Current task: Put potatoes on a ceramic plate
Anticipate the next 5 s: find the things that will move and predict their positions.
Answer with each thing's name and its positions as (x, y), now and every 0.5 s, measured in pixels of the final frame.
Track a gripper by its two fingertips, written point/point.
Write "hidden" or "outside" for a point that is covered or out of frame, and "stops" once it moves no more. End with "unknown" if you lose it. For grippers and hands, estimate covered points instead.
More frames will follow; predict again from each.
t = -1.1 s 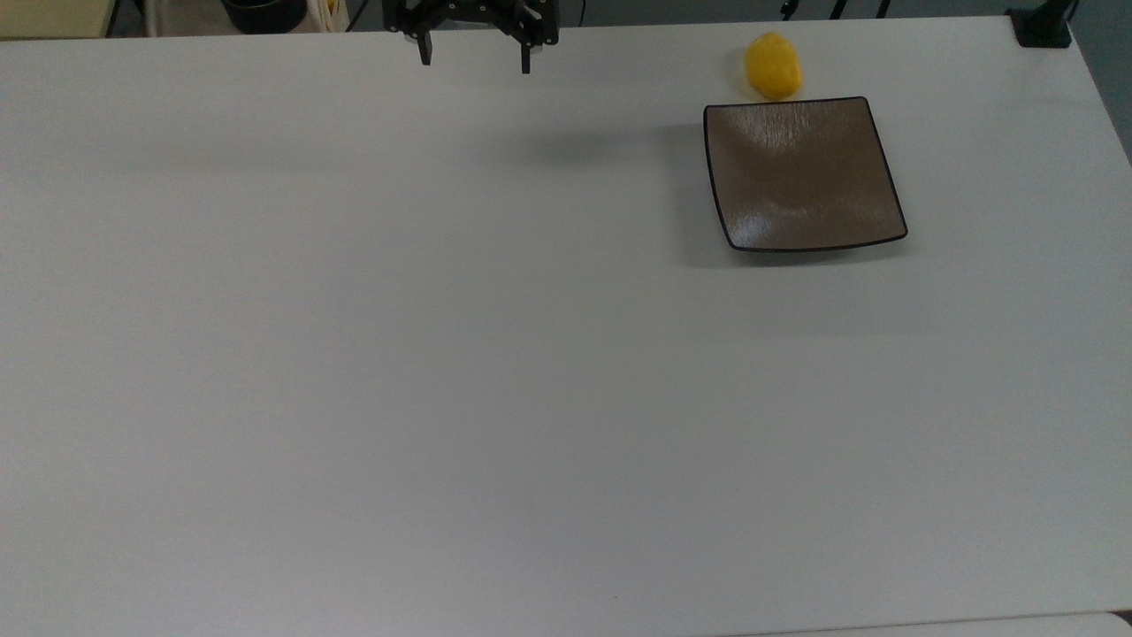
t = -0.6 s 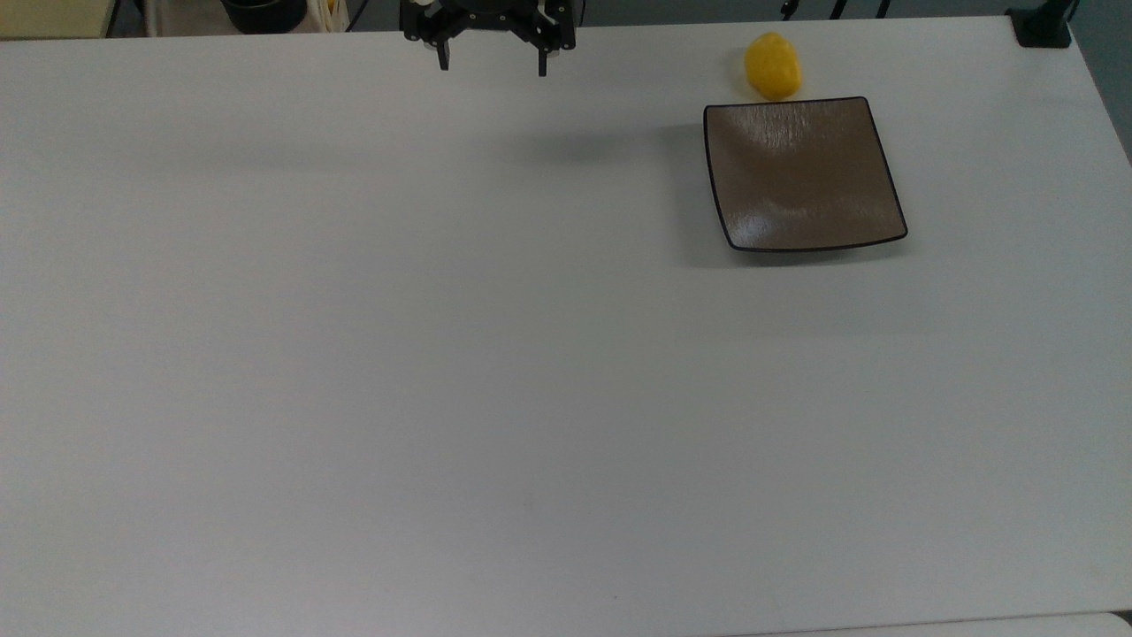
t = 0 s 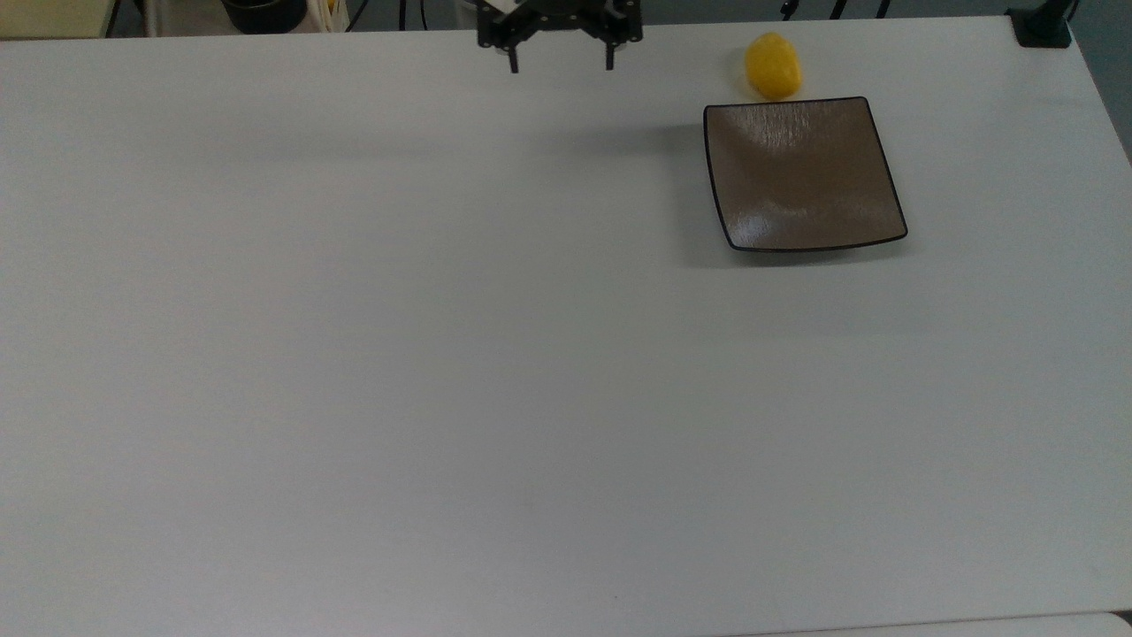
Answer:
yellow potato: (773, 65) (773, 65) (773, 65) (773, 65) (775, 65) (780, 65) (821, 57) (817, 80) (791, 136) (807, 175) (810, 179)
gripper: (523, 67)/(608, 63) (650, 45)/(727, 29) (740, 27)/(808, 7) (757, 51)/(818, 29) (763, 69)/(821, 45) (762, 75)/(803, 58) (797, 65)/(846, 50) (790, 88)/(842, 74) (770, 114)/(837, 97) (738, 110)/(817, 98) (567, 86)/(654, 93)

